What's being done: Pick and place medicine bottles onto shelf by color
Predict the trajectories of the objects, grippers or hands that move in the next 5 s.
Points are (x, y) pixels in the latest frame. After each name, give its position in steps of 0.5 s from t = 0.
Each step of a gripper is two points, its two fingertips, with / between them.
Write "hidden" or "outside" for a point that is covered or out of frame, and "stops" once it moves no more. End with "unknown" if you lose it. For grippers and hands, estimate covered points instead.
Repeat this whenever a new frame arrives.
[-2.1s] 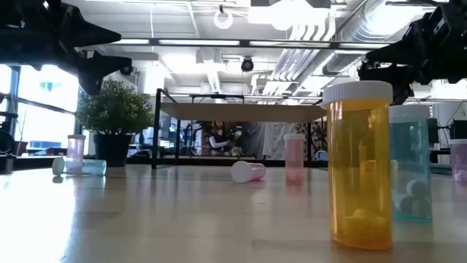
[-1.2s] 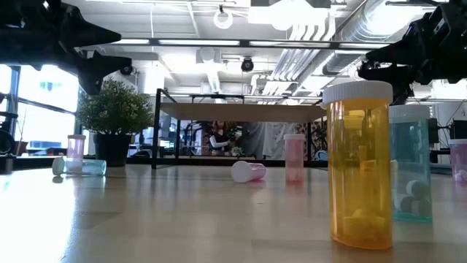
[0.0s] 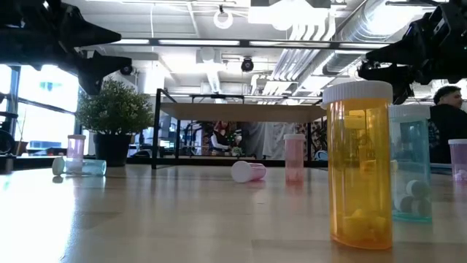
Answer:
pink pill bottle: (75, 154) (75, 154) (75, 154) (75, 154) (75, 154) (75, 154) (75, 154) (75, 154) (75, 154) (79, 150) (86, 144)
robot's left gripper: (131, 60)/(121, 39) (131, 61)/(122, 39) (133, 64)/(129, 40) (119, 42)/(113, 20) (101, 86)/(99, 73) (79, 114)/(80, 106) (73, 133)/(74, 134) (74, 142)/(76, 146) (77, 143)/(80, 146) (79, 144)/(81, 145) (84, 140)/(86, 139)

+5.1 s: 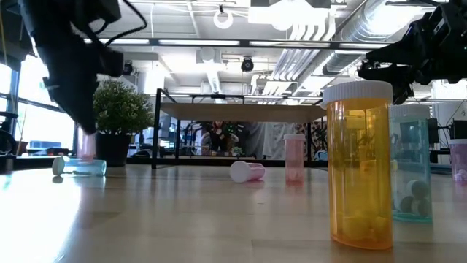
pink pill bottle: (87, 143) (135, 88) (174, 54) (186, 66) (191, 86) (191, 96) stops
robot's left gripper: (91, 133)/(93, 132) (144, 73)/(145, 67) (173, 45)/(175, 42) (185, 60)/(188, 59) (191, 82)/(194, 82) (190, 91)/(193, 91) stops

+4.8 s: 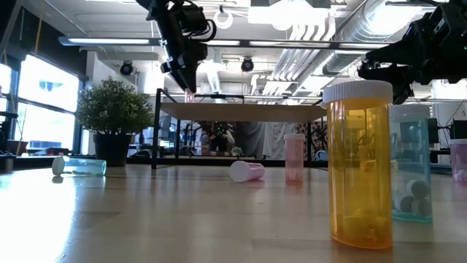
robot's left gripper: (188, 92)/(193, 92) (195, 70)/(201, 68) (191, 16)/(196, 9) (184, 2)/outside outside outside outside stops
robot's right gripper: (365, 59)/(358, 75) (364, 51)/(358, 72) (367, 17)/(360, 40) outside/(362, 15) (345, 23)/(355, 47) (376, 70)/(404, 90) (436, 107)/outside (446, 118)/outside (437, 127)/outside (452, 135)/outside (442, 151)/outside

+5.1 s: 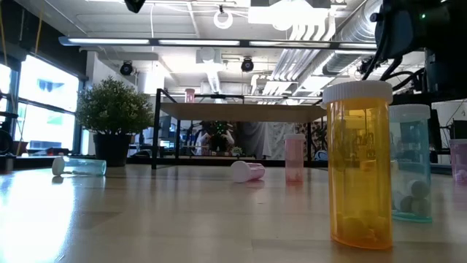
purple pill bottle: (460, 161) (460, 161) (411, 116) (361, 75) (309, 40) (306, 57) (304, 96) (303, 100) stops
robot's left gripper: outside outside outside (174, 5)/outside (174, 15)/(177, 3) (174, 17)/(177, 3) (173, 17)/(177, 3) (173, 17)/(177, 3) (172, 19)/(176, 5) (172, 20)/(175, 6) (168, 25)/(172, 12)
robot's right gripper: (443, 154)/outside (454, 156)/outside (424, 140)/(441, 140) (339, 66)/(349, 71) (308, 34)/(314, 38) (303, 55)/(307, 57) (303, 92)/(307, 93) (300, 99)/(303, 100) (300, 100)/(303, 100) (298, 99)/(304, 100) (291, 69)/(299, 73)

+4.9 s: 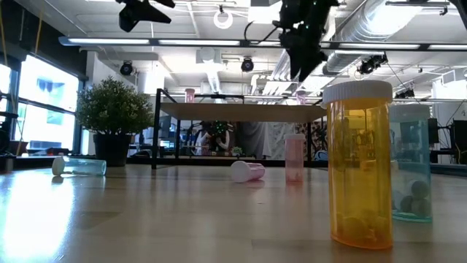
teal pill bottle: (80, 167) (80, 167) (80, 167) (80, 167) (80, 167) (80, 167) (80, 167) (84, 158) (109, 113) (133, 68) (153, 32)
robot's left gripper: (171, 21)/(174, 8) (145, 42)/(146, 30) (115, 50)/(109, 36) (76, 89)/(64, 77) (74, 129)/(63, 125) (84, 144)/(73, 144) (77, 160)/(65, 160) (71, 175)/(60, 178) (66, 174)/(60, 175) (94, 114)/(88, 111) (153, 30)/(148, 22)
robot's right gripper: (292, 78)/(300, 81) (284, 45)/(293, 51) (279, 27)/(289, 37) (283, 21)/(294, 32) (281, 21)/(291, 32) (280, 20)/(288, 31) (281, 20)/(287, 31) (281, 20)/(287, 31) (280, 19)/(286, 30) (279, 6)/(283, 22) outside

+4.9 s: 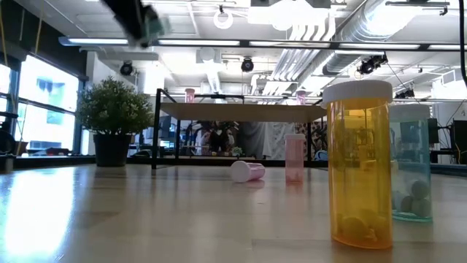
robot's left gripper: (145, 44)/(140, 38) (157, 1)/outside (157, 16)/(150, 15) outside/(170, 0) outside outside outside outside outside outside outside
robot's right gripper: outside outside outside outside outside outside outside outside outside (204, 5)/(209, 14) outside/(213, 3)

